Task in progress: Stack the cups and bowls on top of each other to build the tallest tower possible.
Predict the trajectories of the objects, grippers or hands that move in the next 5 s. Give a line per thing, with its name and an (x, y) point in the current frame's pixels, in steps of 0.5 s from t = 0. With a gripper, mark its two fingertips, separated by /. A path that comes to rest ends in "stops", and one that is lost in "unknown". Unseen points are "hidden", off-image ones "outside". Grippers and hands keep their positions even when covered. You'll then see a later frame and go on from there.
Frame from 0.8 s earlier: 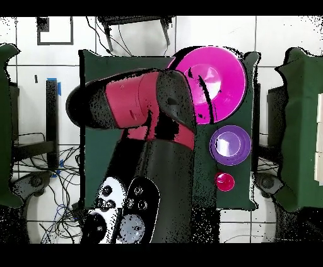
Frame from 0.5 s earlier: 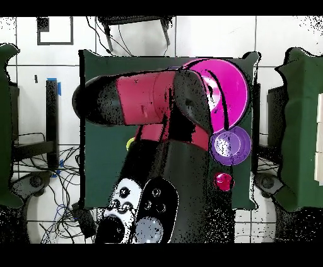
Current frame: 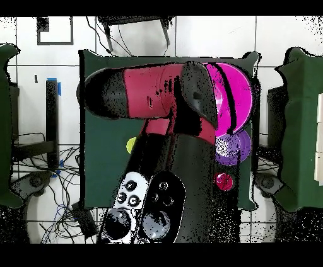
large pink bowl: (216, 100) (213, 95) (210, 95) (206, 95) (202, 93) (199, 89) (197, 89) (195, 87) (193, 84) (192, 86) (191, 87)
gripper: (186, 83)/(186, 83) (185, 79)/(185, 79) (184, 79)/(184, 79) (180, 80)/(180, 80) (175, 78)/(175, 78) (174, 75)/(174, 75) (173, 75)/(173, 75) (171, 74)/(171, 74) (170, 70)/(170, 70) (168, 73)/(168, 73) (168, 76)/(168, 76)

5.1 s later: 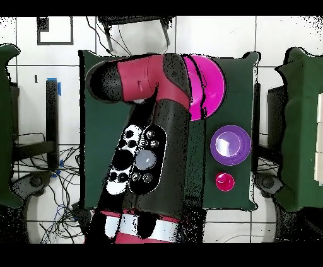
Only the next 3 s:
gripper: (168, 76)/(168, 76) (162, 73)/(173, 73) (162, 71)/(173, 72) (160, 69)/(172, 69) (153, 66)/(166, 66) (146, 63)/(158, 63) (144, 62)/(156, 62)

